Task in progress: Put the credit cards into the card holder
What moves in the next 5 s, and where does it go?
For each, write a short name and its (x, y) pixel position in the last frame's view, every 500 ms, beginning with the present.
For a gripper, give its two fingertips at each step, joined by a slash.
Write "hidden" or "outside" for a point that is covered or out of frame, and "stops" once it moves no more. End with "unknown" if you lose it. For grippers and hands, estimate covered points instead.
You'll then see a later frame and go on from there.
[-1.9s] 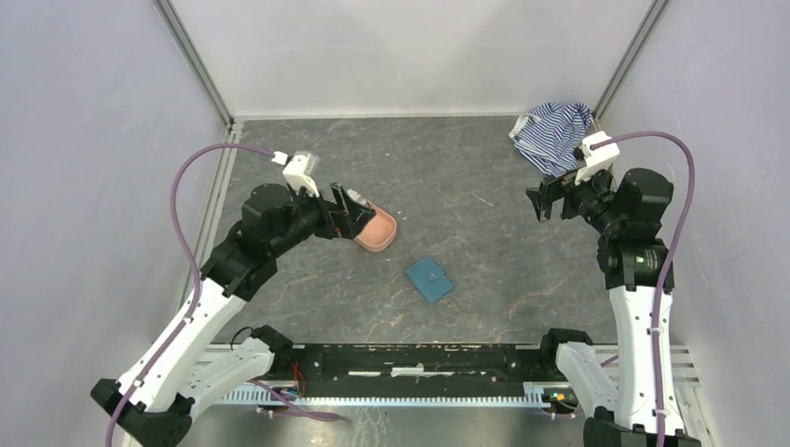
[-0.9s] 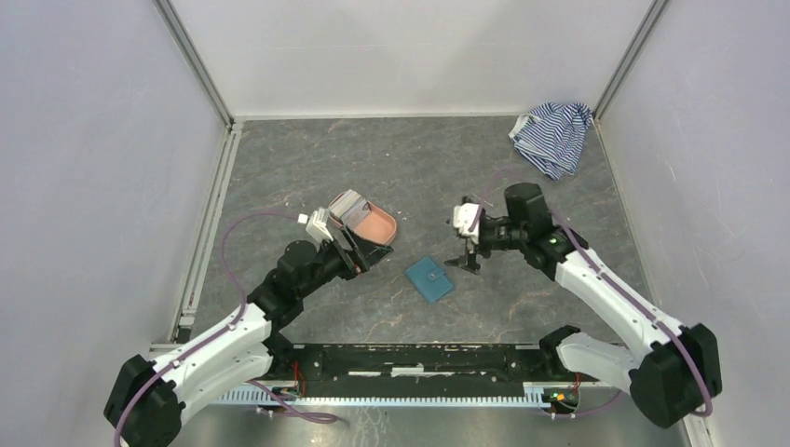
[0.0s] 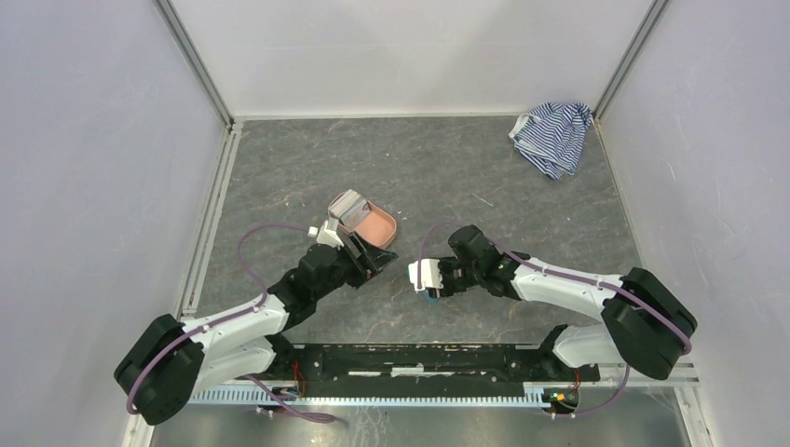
robot's left gripper: (382, 267)/(395, 255) (384, 270)/(397, 259) (385, 273)/(398, 263) (390, 281)/(402, 272) (400, 282)/(409, 277) (406, 275)/(408, 274) (407, 272)/(407, 271) (393, 277)/(402, 273) (397, 269)/(412, 267) (388, 267)/(408, 265) (378, 272)/(398, 270)
robot's right gripper: (434, 287)/(432, 273) (429, 283)/(428, 270) (424, 284)/(424, 271) (423, 283)/(423, 270) (421, 274)/(421, 273) (425, 271)/(425, 271) (435, 266)/(435, 266) (447, 261)/(450, 257) (441, 269)/(446, 255) (417, 266)/(425, 244) (424, 266)/(434, 246)

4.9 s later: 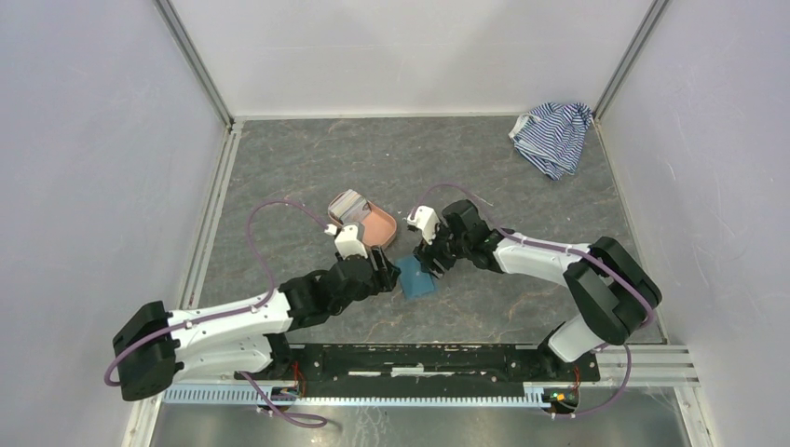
robot's left gripper: (377, 271)/(398, 269) (391, 268)/(413, 266) (409, 273)/(435, 273) (418, 271)/(436, 273) (412, 272)/(425, 274) (413, 269)/(417, 270) (396, 268)/(396, 268) (370, 282)/(373, 282) (365, 283)/(378, 282) (390, 262)/(412, 261) (431, 274)/(445, 274)
robot's right gripper: (422, 267)/(432, 247) (437, 254)/(444, 243) (435, 263)/(439, 257) (439, 262)/(442, 258) (437, 264)/(439, 261) (438, 263)/(438, 263) (439, 261)/(439, 261) (442, 260)/(442, 260) (441, 261)/(442, 260) (438, 258)/(440, 254) (441, 261)/(441, 261)

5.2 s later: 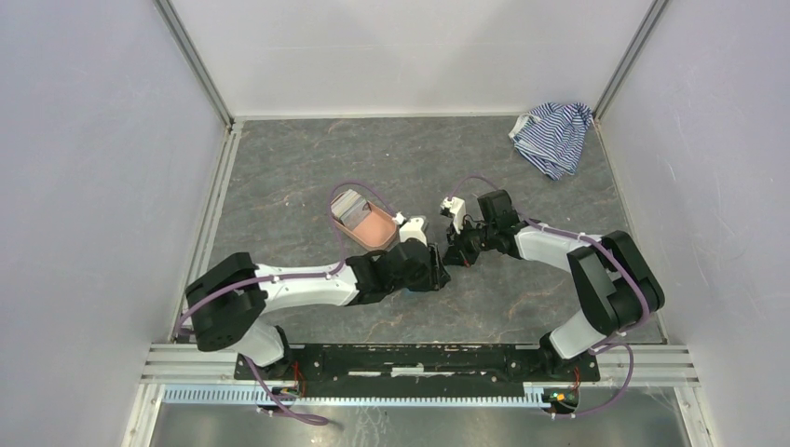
blue card holder: (412, 273) (406, 272) (401, 270) (398, 269) (397, 269) (397, 269) (397, 269) (397, 269) (396, 269) (393, 274) (393, 277)
robot's left gripper: (435, 277)/(448, 277) (408, 275)/(426, 273) (395, 274)/(419, 272) (393, 269)/(418, 269) (391, 269)/(416, 267) (389, 270)/(412, 269) (389, 271)/(413, 272) (391, 271)/(410, 272) (389, 268)/(409, 268) (380, 276)/(399, 276) (383, 279)/(400, 276)
robot's right gripper: (442, 262)/(442, 262) (443, 262)/(443, 262) (443, 262)/(443, 262) (444, 263)/(444, 263) (444, 263)/(444, 263) (445, 264)/(445, 264) (445, 265)/(445, 265) (445, 265)/(445, 265) (445, 264)/(445, 264) (444, 263)/(444, 262) (424, 263)/(424, 261)

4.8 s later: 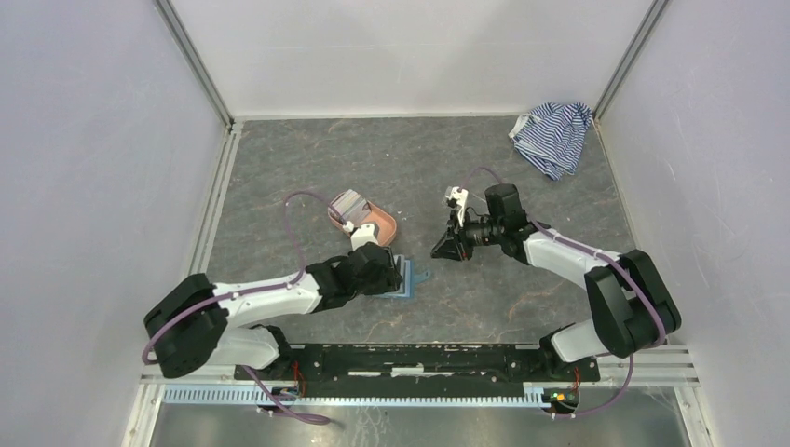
blue card holder: (391, 277) (395, 278) (401, 279) (403, 279) (405, 280) (406, 280) (408, 283) stops
robot's left gripper: (382, 280)/(399, 277) (385, 281)/(400, 276) (392, 282)/(405, 276) (394, 282)/(407, 277) (396, 286)/(408, 280) (400, 284)/(410, 277) (402, 288)/(410, 280) (407, 289)/(414, 281) stops
robot's right gripper: (431, 254)/(432, 252) (418, 280)/(419, 278) (416, 287)/(420, 283) (416, 289)/(421, 284) (414, 288)/(419, 285) (420, 279)/(426, 275) (419, 280)/(426, 276) (419, 277)/(425, 276) (416, 276)/(420, 275) stops

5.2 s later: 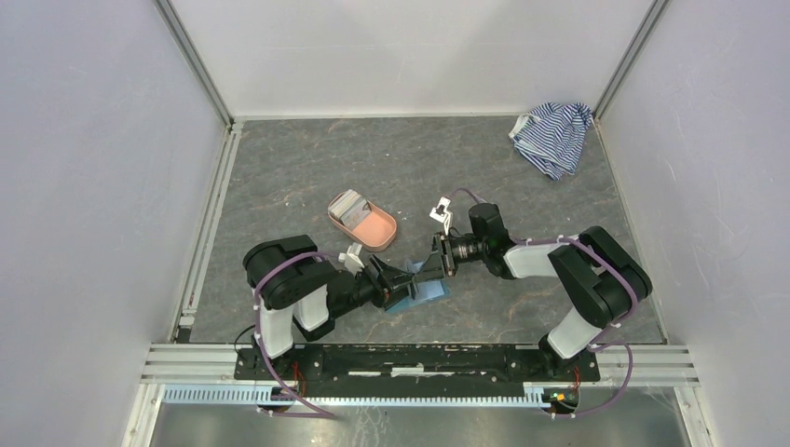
blue card holder: (412, 286) (413, 286) (413, 286) (413, 286) (412, 289) (406, 285) (406, 286) (393, 299) (387, 299) (392, 295) (395, 293)
robot's left gripper: (411, 290)/(417, 277) (407, 292)/(410, 284) (406, 293)/(411, 282) (407, 292)/(412, 280) (406, 292)/(412, 279) (399, 284)/(404, 272) (387, 279)/(400, 268) (374, 264)/(390, 258) (375, 272)/(388, 268) (382, 278)/(391, 274) (367, 259)/(385, 254)
robot's right gripper: (412, 280)/(415, 277) (410, 289)/(413, 286) (414, 284)/(418, 279) (410, 289)/(415, 266) (409, 288)/(418, 267) (420, 274)/(420, 273) (419, 272)/(419, 272) (401, 286)/(401, 286) (387, 282)/(387, 282) (401, 274)/(401, 274) (410, 275)/(410, 275)

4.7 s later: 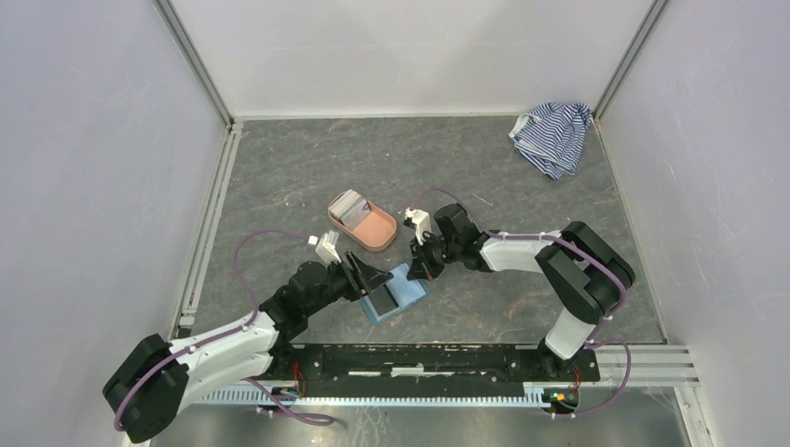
robot's left gripper: (382, 278)/(391, 274) (361, 233)/(384, 227) (359, 238)/(386, 233) (349, 211)/(379, 213) (334, 195)/(364, 207) (339, 196)/(359, 210) (347, 202)/(362, 213) (347, 202)/(359, 212) (348, 203)/(357, 210) stops
robot's right gripper: (408, 277)/(408, 277) (410, 275)/(411, 275) (410, 276)/(412, 271) (413, 273)/(417, 261) stops

